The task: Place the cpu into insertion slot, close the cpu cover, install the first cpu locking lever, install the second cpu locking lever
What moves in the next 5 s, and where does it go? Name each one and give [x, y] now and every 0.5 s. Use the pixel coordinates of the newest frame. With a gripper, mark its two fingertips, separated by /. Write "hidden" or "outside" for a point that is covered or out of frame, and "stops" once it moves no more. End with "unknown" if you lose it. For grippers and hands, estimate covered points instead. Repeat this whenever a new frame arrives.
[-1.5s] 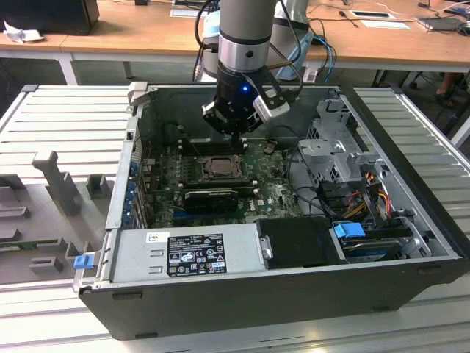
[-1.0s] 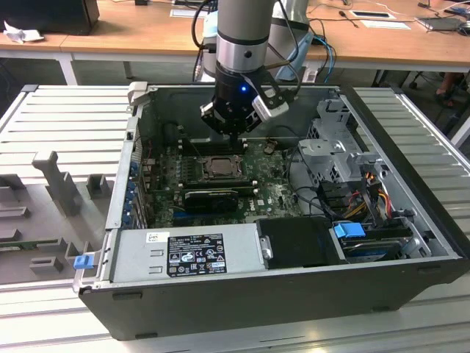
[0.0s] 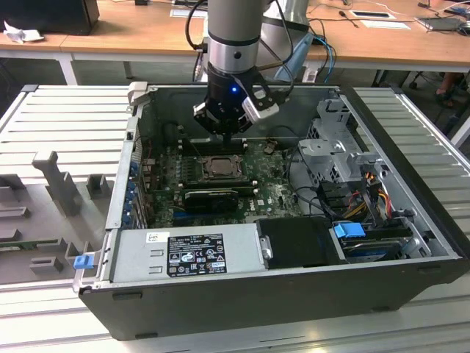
gripper: [226, 148]/[226, 148] [225, 148]/[224, 148] [219, 148]/[219, 148] [214, 148]/[214, 148] [204, 148]/[204, 148] [195, 149]/[195, 149] [190, 149]/[189, 149] [185, 148]/[185, 148] [183, 146]/[182, 146] [181, 145]/[180, 145] [181, 142]/[181, 142]

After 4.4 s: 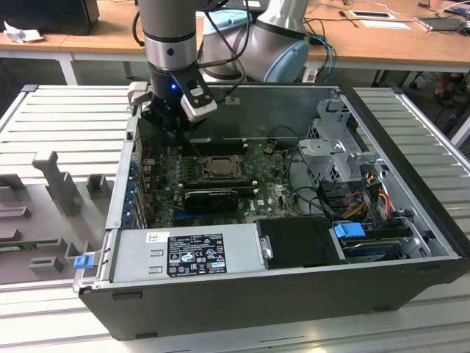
metal cpu locking lever: [195, 149] [195, 149] [195, 149] [196, 148] [197, 148] [199, 147] [200, 147] [203, 147] [210, 148] [217, 149] [218, 149]
gripper: [181, 145]/[181, 145] [181, 142]/[181, 142] [181, 141]/[181, 141] [182, 141]/[182, 141] [186, 141]/[186, 141] [190, 141]/[190, 141] [193, 141]/[192, 141] [196, 141]/[195, 141] [204, 141]/[204, 141] [215, 141]/[214, 141] [215, 142]/[215, 142]

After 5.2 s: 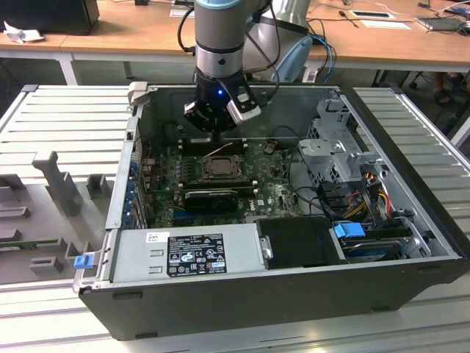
gripper: [216, 144]/[216, 144] [218, 146]/[218, 146] [218, 146]/[218, 146] [218, 146]/[218, 146] [218, 147]/[218, 147] [220, 146]/[219, 146] [223, 147]/[222, 147] [225, 148]/[225, 148] [227, 149]/[227, 149] stops

